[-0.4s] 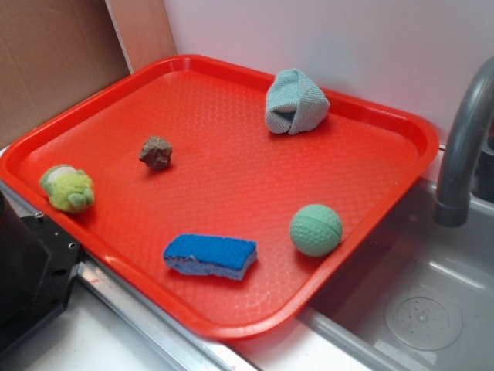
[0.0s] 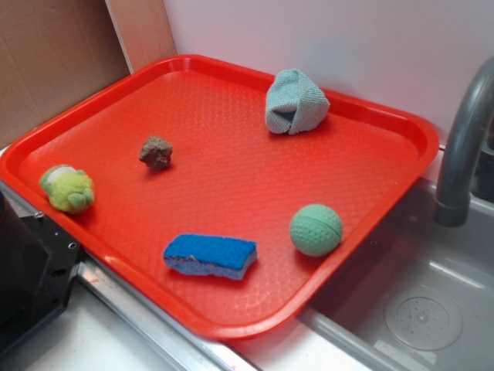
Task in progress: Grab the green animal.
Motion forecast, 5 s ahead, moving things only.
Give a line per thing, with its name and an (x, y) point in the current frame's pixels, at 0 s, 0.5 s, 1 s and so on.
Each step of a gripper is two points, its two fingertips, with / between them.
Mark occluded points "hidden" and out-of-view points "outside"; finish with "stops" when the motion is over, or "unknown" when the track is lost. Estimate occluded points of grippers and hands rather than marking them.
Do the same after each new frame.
green plush animal: (67, 189) (67, 189) (67, 189) (67, 189) (67, 189) (67, 181) (87, 193) (88, 194) (90, 189) (86, 182) (89, 186)
brown rock: (156, 153) (156, 153) (156, 153) (156, 153) (156, 153) (157, 154) (160, 154) (162, 151) (172, 140) (185, 129) (188, 127)
robot's right gripper: outside (19, 79)/(76, 96) (3, 138)/(73, 130) (3, 138)/(73, 129) (21, 154)/(86, 142) (62, 178)/(120, 170) (43, 174)/(106, 163) (47, 191)/(111, 178) (82, 182)/(135, 174) (81, 170)/(114, 166) (81, 129)/(101, 129)

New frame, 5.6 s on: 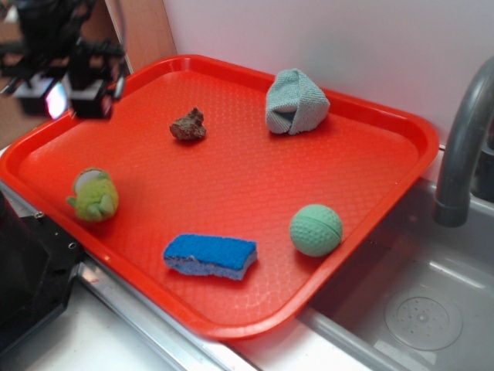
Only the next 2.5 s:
green plush animal: (94, 196) (94, 196) (110, 193) (112, 178) (82, 100) (71, 34)
robot's right gripper: (59, 112)/(93, 112) (27, 178)/(91, 163) (79, 191)/(139, 181) (102, 191)/(149, 184) (87, 96)/(127, 100) (88, 16)/(121, 25)

